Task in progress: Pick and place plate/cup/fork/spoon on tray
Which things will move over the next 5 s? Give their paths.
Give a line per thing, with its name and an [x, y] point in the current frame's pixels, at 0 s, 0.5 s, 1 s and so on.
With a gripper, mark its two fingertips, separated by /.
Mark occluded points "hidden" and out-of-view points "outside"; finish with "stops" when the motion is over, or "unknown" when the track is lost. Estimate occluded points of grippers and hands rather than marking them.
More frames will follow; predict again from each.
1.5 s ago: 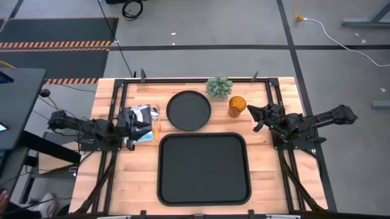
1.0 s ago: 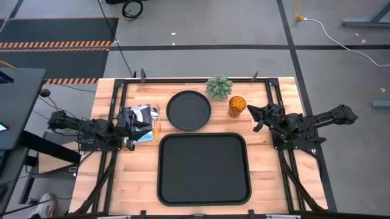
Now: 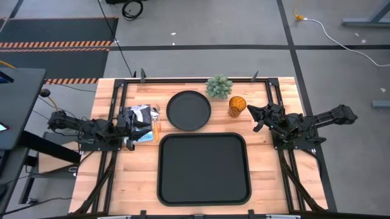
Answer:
amber cup: [237, 106] [237, 106] [237, 106] [237, 106] [237, 106] [237, 106] [237, 106] [237, 107] [239, 107] [241, 107] [239, 116]
robot's left gripper: [150, 125]/[150, 130] [150, 125]/[150, 130] [145, 119]/[145, 125] [142, 112]/[143, 118] [143, 109]/[145, 115] [148, 115]/[149, 120] stops
robot's right gripper: [248, 106]/[248, 106] [248, 106]/[248, 106] [250, 102]/[250, 102] [245, 105]/[245, 104] [237, 106]/[240, 103] [234, 110]/[236, 106] [234, 112]/[236, 108] [236, 115]/[238, 111] [237, 114]/[238, 113] [239, 116]/[239, 116] [234, 124]/[234, 124]

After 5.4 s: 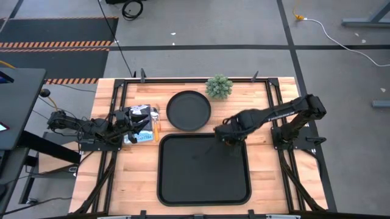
robot's left gripper: [148, 116]/[149, 120] [148, 114]/[149, 119] [148, 114]/[149, 119] [148, 114]/[149, 119] [148, 114]/[149, 119] [148, 114]/[149, 119] [149, 116]/[151, 120] [153, 118]/[155, 122] [159, 118]/[162, 123] [166, 121]/[168, 126] [171, 123]/[173, 128]
robot's right gripper: [234, 142]/[234, 142] [234, 154]/[234, 154] [233, 156]/[233, 156] [236, 154]/[236, 153] [236, 152]/[237, 148] [236, 152]/[237, 144] [233, 147]/[235, 138] [233, 139]/[236, 130] [235, 132]/[238, 123] [235, 131]/[237, 122] [238, 126]/[240, 118]

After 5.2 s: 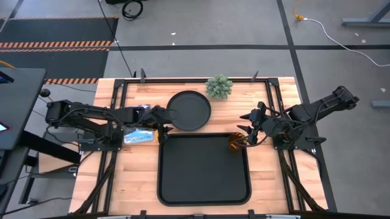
round black plate: [189, 111] [189, 111] [189, 111] [189, 111] [183, 106] [186, 112] [192, 136] [201, 163] [208, 168] [214, 173] [218, 170]
robot's left gripper: [172, 123]/[173, 128] [171, 127]/[171, 132] [173, 123]/[172, 128] [173, 121]/[171, 125] [173, 124]/[172, 125] [172, 125]/[171, 125] [174, 151]/[174, 151] [176, 172]/[176, 172] [183, 172]/[183, 172] [189, 172]/[189, 172] [193, 168]/[193, 169]

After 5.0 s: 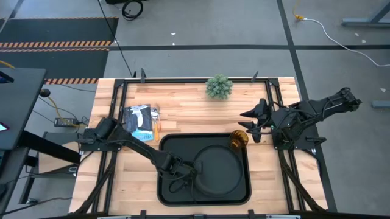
robot's left gripper: [193, 168]/[193, 169] [193, 169]/[192, 169] [199, 167]/[194, 167] [198, 162]/[193, 164] [175, 139]/[173, 144] [172, 123]/[173, 128] [168, 119]/[171, 123] [162, 118]/[167, 121] [158, 117]/[163, 119] [158, 115]/[163, 116] [158, 113]/[162, 114]
robot's right gripper: [238, 123]/[240, 115] [238, 123]/[240, 116] [238, 123]/[240, 116] [238, 123]/[240, 116] [238, 121]/[240, 113] [235, 108]/[239, 100] [229, 109]/[232, 100] [231, 111]/[233, 102] [232, 111]/[234, 103] [232, 113]/[233, 105] [231, 115]/[233, 106]

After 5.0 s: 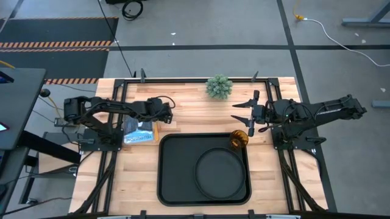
orange-handled fork: [158, 118] [158, 118] [158, 118] [159, 118] [160, 118] [165, 117] [174, 121] [182, 143] [183, 165] [182, 171] [181, 175]
robot's left gripper: [158, 113]/[162, 114] [159, 110]/[163, 111] [158, 109]/[162, 110] [158, 110]/[162, 111] [161, 110]/[163, 110] [168, 111]/[168, 111] [180, 111]/[181, 111] [188, 135]/[189, 135] [186, 153]/[186, 154] [185, 161]/[185, 161] [180, 164]/[181, 164]

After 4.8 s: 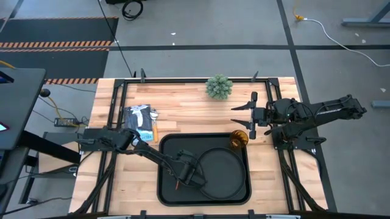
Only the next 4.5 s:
robot's left gripper: [180, 164]/[181, 164] [180, 164]/[183, 165] [178, 163]/[186, 166] [179, 163]/[186, 168] [173, 155]/[180, 162] [178, 147]/[182, 153] [181, 143]/[183, 149] [175, 153]/[176, 158] [178, 158]/[180, 161] [178, 159]/[180, 163]
robot's right gripper: [231, 119]/[231, 110] [231, 119]/[231, 109] [231, 116]/[232, 107] [231, 114]/[232, 105] [230, 116]/[230, 106] [223, 120]/[223, 110] [222, 122]/[222, 113] stops

